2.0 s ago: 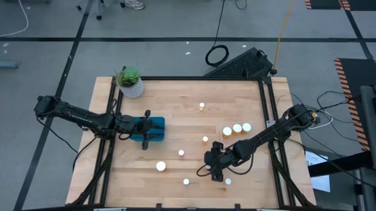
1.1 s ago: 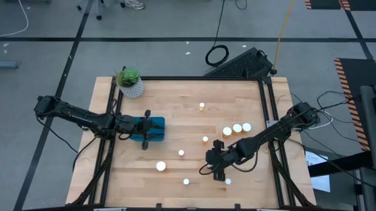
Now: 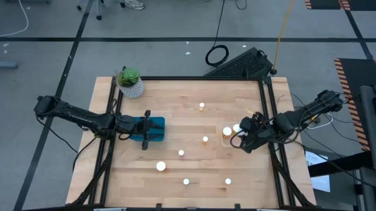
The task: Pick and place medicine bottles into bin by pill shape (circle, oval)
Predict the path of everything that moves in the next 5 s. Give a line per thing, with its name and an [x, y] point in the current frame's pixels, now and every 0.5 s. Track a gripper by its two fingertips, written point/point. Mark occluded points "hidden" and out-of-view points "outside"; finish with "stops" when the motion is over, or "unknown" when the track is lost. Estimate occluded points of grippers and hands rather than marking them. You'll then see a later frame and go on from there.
robot's left gripper: [165, 129]/[164, 135] [165, 129]/[165, 135] [165, 129]/[165, 135] [165, 129]/[165, 135] [165, 129]/[165, 135] [165, 129]/[165, 135] [165, 129]/[165, 135] [164, 136]/[163, 142] [160, 160]/[159, 166] [151, 167]/[151, 176] [154, 162]/[156, 174]
robot's right gripper: [239, 136]/[243, 129] [244, 130]/[249, 123] [241, 133]/[247, 128] [241, 135]/[247, 130] [244, 137]/[249, 132] [243, 138]/[249, 132] [240, 138]/[247, 132] [221, 145]/[223, 134] [222, 149]/[223, 138] stops

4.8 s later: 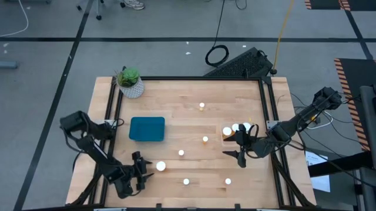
large amber pill bottle: [162, 167] [162, 167] [162, 167] [162, 164] [163, 161] [163, 160] [163, 160] [163, 159] [163, 159] [163, 159] [182, 156]
robot's left gripper: [153, 164]/[154, 174] [159, 161]/[161, 174] [163, 162]/[165, 172] [164, 163]/[165, 170] [166, 158]/[166, 165] [164, 158]/[165, 165] [165, 156]/[166, 164] [166, 155]/[167, 162] [167, 156]/[168, 163] [168, 155]/[168, 163] [167, 154]/[168, 168]
robot's right gripper: [223, 152]/[224, 141] [223, 152]/[224, 141] [223, 152]/[224, 141] [211, 155]/[212, 144] [176, 171]/[176, 158] [164, 169]/[164, 155] [162, 166]/[162, 152] [163, 165]/[163, 151] [164, 163]/[163, 150] [163, 161]/[163, 152] [172, 161]/[172, 152]

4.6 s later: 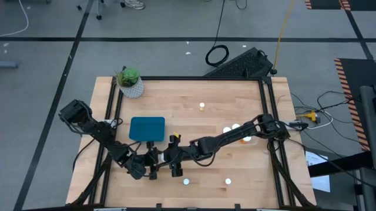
large amber pill bottle: [163, 159] [185, 156] [208, 153] [226, 150] [230, 145] [234, 141] stops
robot's left gripper: [168, 154]/[168, 163] [167, 154]/[168, 168] [167, 155]/[169, 168] [167, 155]/[169, 169] [168, 155]/[169, 169] [168, 154]/[170, 168] [169, 151]/[171, 165] [171, 152]/[173, 166] [179, 150]/[180, 164] [184, 147]/[184, 161] [181, 147]/[180, 160]
robot's right gripper: [164, 161]/[164, 152] [174, 161]/[173, 152] [205, 156]/[206, 146] [226, 149]/[229, 140] [230, 140]/[233, 132] [232, 138]/[235, 131] [232, 141]/[235, 133] [232, 141]/[235, 132] [234, 142]/[235, 132] [237, 144]/[237, 135] [236, 144]/[236, 135]

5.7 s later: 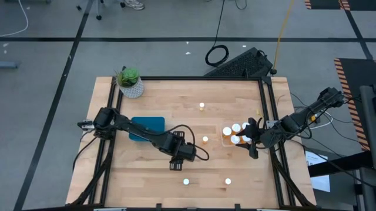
robot's left gripper: [183, 147]/[182, 156] [182, 148]/[182, 157] [182, 151]/[181, 156] [176, 147]/[175, 152] [159, 128]/[160, 134] [149, 116]/[150, 122] [139, 117]/[141, 122] [138, 119]/[140, 123] [139, 119]/[141, 124] [139, 116]/[143, 124] [154, 110]/[157, 118]

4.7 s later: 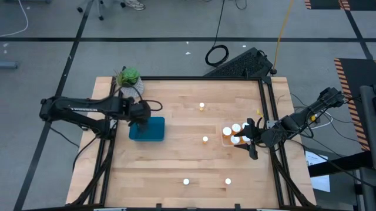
robot's left gripper: [142, 112]/[146, 119] [160, 111]/[164, 119] [174, 142]/[175, 152] [182, 169]/[181, 179] [188, 178]/[187, 189] [187, 174]/[185, 188] [189, 177]/[187, 189] [189, 176]/[187, 188] [189, 175]/[188, 186] [189, 177]/[188, 184] [186, 175]/[185, 181]
robot's right gripper: [234, 145]/[234, 136] [234, 145]/[234, 136] [234, 145]/[234, 136] [233, 151]/[232, 141] [232, 153]/[231, 144] stops

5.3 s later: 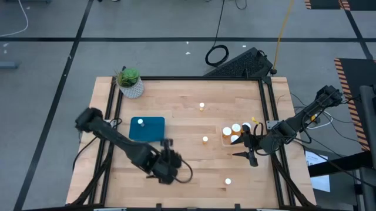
robot's left gripper: [177, 156]/[177, 162] [161, 125]/[162, 131] [151, 118]/[153, 123] [150, 119]/[153, 123] [150, 119]/[152, 123] [149, 118]/[153, 123] [149, 117]/[154, 123] [153, 116]/[158, 123] [162, 118]/[166, 126] [169, 126]/[171, 136] [169, 127]/[171, 137]
robot's right gripper: [233, 154]/[231, 145] [233, 154]/[231, 145] [232, 152]/[231, 143] [232, 152]/[231, 143] [232, 152]/[231, 143] [232, 152]/[231, 143] [232, 152]/[231, 143] [232, 152]/[231, 143] [231, 156]/[230, 147] [230, 169]/[229, 159] [245, 188]/[242, 178]

